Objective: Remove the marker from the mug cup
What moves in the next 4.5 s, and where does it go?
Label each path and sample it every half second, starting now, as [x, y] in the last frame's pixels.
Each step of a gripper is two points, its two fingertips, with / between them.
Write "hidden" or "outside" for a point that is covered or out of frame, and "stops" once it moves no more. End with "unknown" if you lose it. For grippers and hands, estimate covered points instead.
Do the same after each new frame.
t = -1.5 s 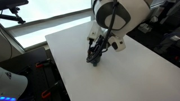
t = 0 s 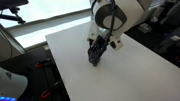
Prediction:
marker with orange cap: [93, 55] [94, 55] [95, 54] [102, 48] [105, 40] [103, 34] [98, 36] [97, 40] [98, 44] [98, 45]
dark teal mug: [95, 56] [96, 56] [97, 56] [101, 55] stops
gripper: [90, 56]/[91, 51] [90, 54]/[91, 52] [92, 54]/[92, 52] [98, 46]/[98, 43] [103, 36]/[102, 34] [100, 33]/[99, 31] [96, 35]/[95, 33] [96, 41]/[95, 39] [97, 44]/[96, 42] [98, 44]/[96, 41]

